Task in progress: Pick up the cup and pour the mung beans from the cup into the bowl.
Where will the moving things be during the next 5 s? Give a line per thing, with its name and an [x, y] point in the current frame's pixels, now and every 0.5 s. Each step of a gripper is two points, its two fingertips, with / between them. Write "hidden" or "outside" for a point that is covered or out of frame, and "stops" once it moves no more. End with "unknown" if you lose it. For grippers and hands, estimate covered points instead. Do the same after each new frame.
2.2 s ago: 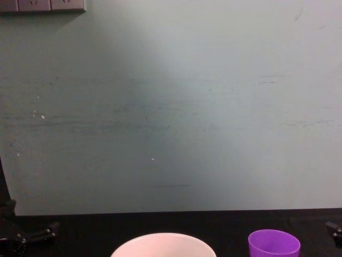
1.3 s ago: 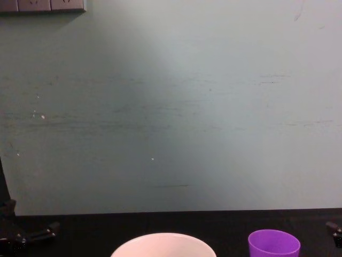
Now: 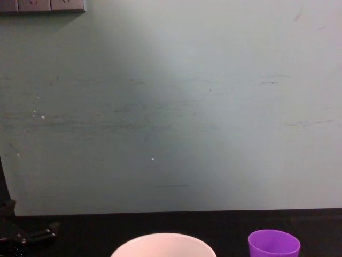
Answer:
purple plastic cup: [274, 251] [274, 251] [274, 251] [274, 251] [272, 251] [278, 214] [285, 168] [291, 120] [292, 112] [291, 113] [291, 115]
robot's right gripper: outside outside/[311, 251] outside/[285, 240] outside/[283, 239] outside/[280, 241] [261, 253]/[281, 236] [272, 150]/[294, 142] [278, 93]/[301, 88] [278, 94]/[301, 90] stops

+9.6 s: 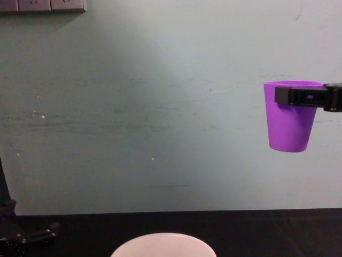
purple plastic cup: [291, 115] [291, 115] [286, 112] [276, 111] [243, 123] [243, 149] [238, 167] [229, 177] [221, 183] [215, 190] [211, 195]
mung beans: hidden hidden hidden hidden hidden hidden hidden hidden [225, 189] [221, 194] [217, 200]
robot's right gripper: [278, 96]/[301, 91] [278, 96]/[301, 91] [278, 96]/[301, 91] [263, 91]/[286, 89] [229, 107]/[252, 101] [228, 144]/[250, 131] [222, 165]/[242, 143] [215, 186]/[230, 155] [210, 195]/[221, 159] [206, 206]/[214, 168] [202, 214]/[207, 173]

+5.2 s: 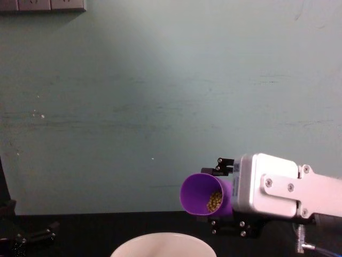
purple plastic cup: [209, 197] [208, 196] [207, 201] [206, 203] [205, 205] [204, 205] [204, 205] [204, 204] [203, 202] [201, 197] [199, 186]
mung beans: [216, 201] [214, 201] [212, 204] [210, 207] [207, 210] [204, 214] [201, 219] [200, 221] [199, 222] [197, 223] hidden
robot's right gripper: [202, 215]/[206, 174] [201, 215]/[203, 173] [203, 221]/[200, 179] [202, 224]/[197, 182] [202, 226]/[195, 185] [203, 225]/[194, 186] [202, 227]/[192, 189] [203, 226]/[192, 189] [202, 224]/[190, 189] [201, 222]/[188, 188] [199, 211]/[185, 179]

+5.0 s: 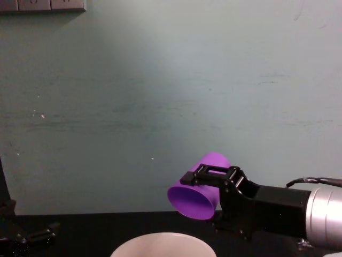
purple plastic cup: [199, 186] [197, 182] [219, 169] [237, 165] [241, 166] [242, 166] [242, 169] [247, 183] [252, 203] [256, 224] [253, 235]
robot's right gripper: [199, 211]/[185, 179] [197, 206]/[182, 176] [211, 189]/[211, 149] [223, 167]/[241, 141] [227, 157]/[248, 143] [228, 157]/[248, 143] [226, 155]/[247, 142] [232, 162]/[251, 154] [245, 192]/[263, 182] [244, 215]/[261, 202] [242, 229]/[259, 215]

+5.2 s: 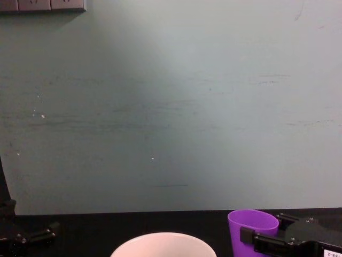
robot's right gripper: [242, 234]/[258, 219] [241, 240]/[257, 226] [241, 242]/[257, 227] [240, 242]/[258, 226] [239, 245]/[261, 224] [244, 209]/[265, 193] [281, 159]/[315, 153] [325, 161]/outside [313, 177]/outside [315, 175]/outside [316, 175]/outside

